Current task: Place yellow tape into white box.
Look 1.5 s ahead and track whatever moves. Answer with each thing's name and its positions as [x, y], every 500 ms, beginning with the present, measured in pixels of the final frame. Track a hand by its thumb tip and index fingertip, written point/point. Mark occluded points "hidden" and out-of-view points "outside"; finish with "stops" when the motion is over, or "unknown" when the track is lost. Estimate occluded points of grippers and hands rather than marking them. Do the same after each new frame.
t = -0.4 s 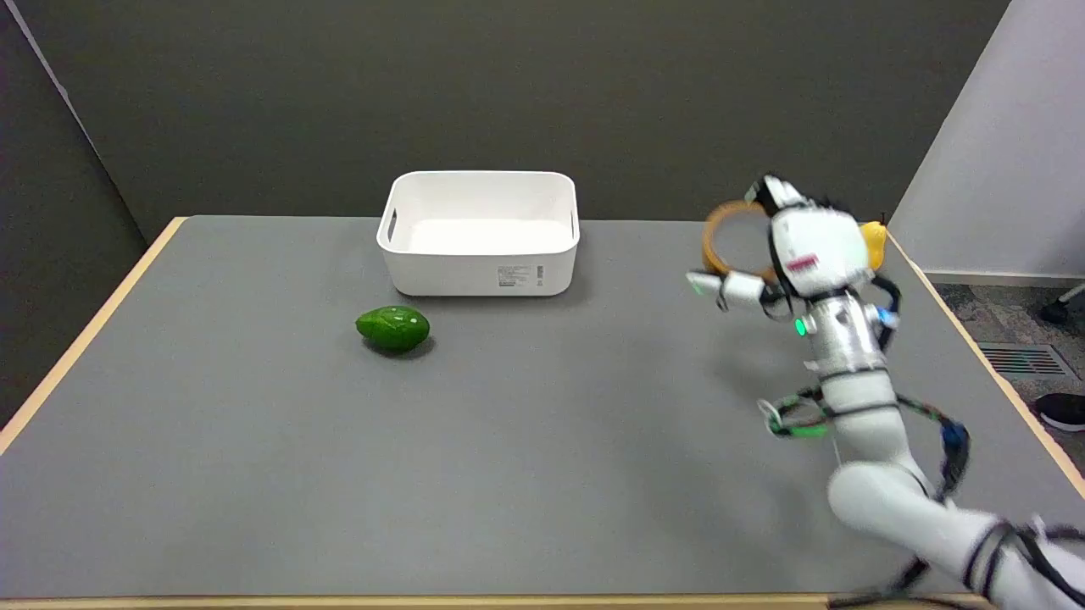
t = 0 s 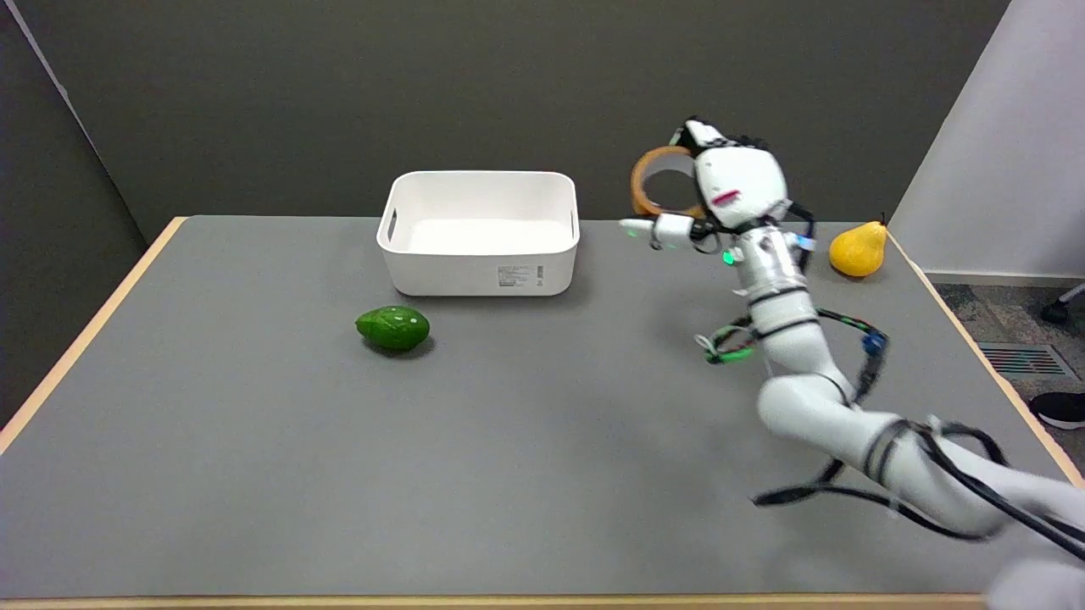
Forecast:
yellow tape roll: [668, 183] [588, 171] [520, 166] [518, 224]
white five-fingered robot hand: [624, 224]/[675, 141] [549, 207]/[595, 134] [483, 202]/[527, 130] [453, 210]/[490, 140]

